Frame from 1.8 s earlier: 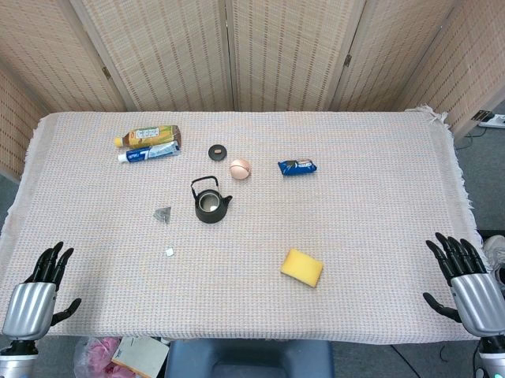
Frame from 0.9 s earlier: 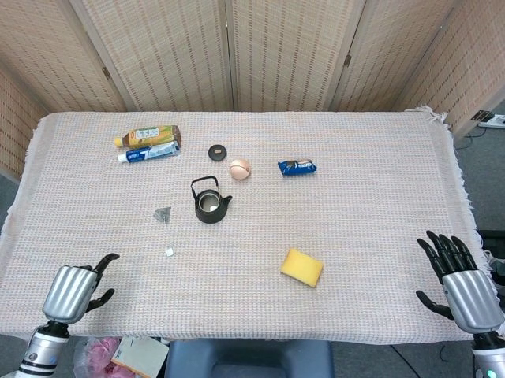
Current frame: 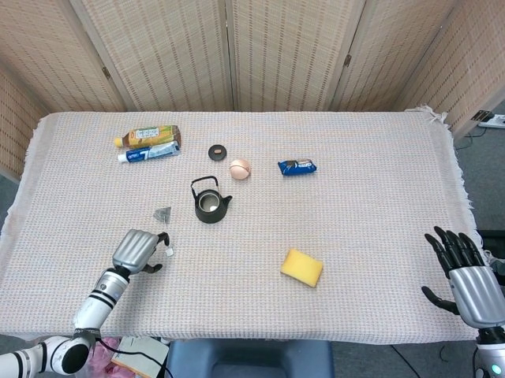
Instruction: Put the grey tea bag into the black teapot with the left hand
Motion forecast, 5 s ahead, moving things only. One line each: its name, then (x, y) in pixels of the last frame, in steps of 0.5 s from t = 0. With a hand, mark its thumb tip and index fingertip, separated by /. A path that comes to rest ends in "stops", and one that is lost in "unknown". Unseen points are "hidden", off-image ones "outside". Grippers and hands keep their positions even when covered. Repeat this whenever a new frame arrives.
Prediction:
grey tea bag: (163, 215) (163, 215) (163, 215) (163, 215) (163, 215) (163, 215) (163, 215) (163, 215) (166, 220) (174, 228) (189, 222)
left robot hand: (161, 266)/(167, 244) (166, 258)/(170, 243) (167, 258)/(171, 245) (167, 257)/(170, 247) (167, 256)/(168, 248) (165, 254)/(165, 248) (162, 251)/(161, 247) (159, 248)/(158, 244) (162, 240)/(162, 236) (169, 229)/(169, 224) (180, 213)/(182, 208)

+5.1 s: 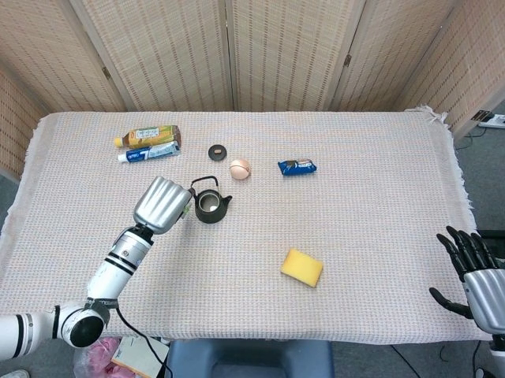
grey tea bag: (185, 211) (210, 227) (207, 211) (212, 204) (217, 210) (212, 202) stops
left robot hand: (184, 210)/(186, 205) (198, 199)/(201, 194) (204, 191)/(208, 185) (207, 187)/(210, 181) (210, 187)/(213, 180) (205, 190)/(208, 184) (204, 206)/(208, 200) (202, 243)/(204, 237) (195, 271)/(214, 237) (192, 269)/(213, 225) (196, 254)/(208, 220)
right robot hand: (430, 289)/(437, 234) (431, 287)/(438, 232) (435, 284)/(444, 230) (436, 282)/(445, 227) (437, 281)/(447, 227) (439, 281)/(449, 227) (436, 282)/(445, 228) (432, 286)/(440, 232) (432, 290)/(440, 237) stops

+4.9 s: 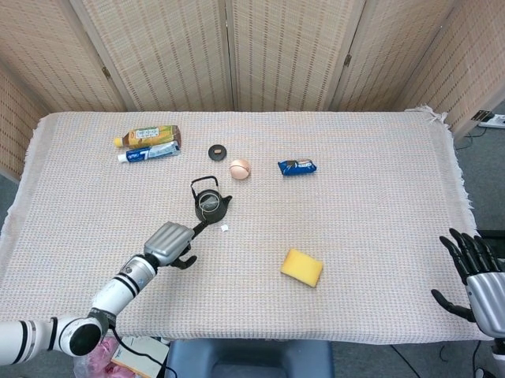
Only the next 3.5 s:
left robot hand: (196, 258)/(208, 222) (196, 241)/(210, 211) (196, 230)/(211, 204) (195, 229)/(210, 203) (199, 230)/(211, 206) (190, 240)/(204, 208) (119, 265)/(124, 217) (62, 302)/(47, 257)
right robot hand: (432, 291)/(440, 237) (431, 287)/(439, 234) (432, 285)/(440, 231) (434, 283)/(442, 230) (433, 284)/(441, 231) (431, 292)/(438, 238) (425, 296)/(428, 243) (417, 288)/(417, 236)

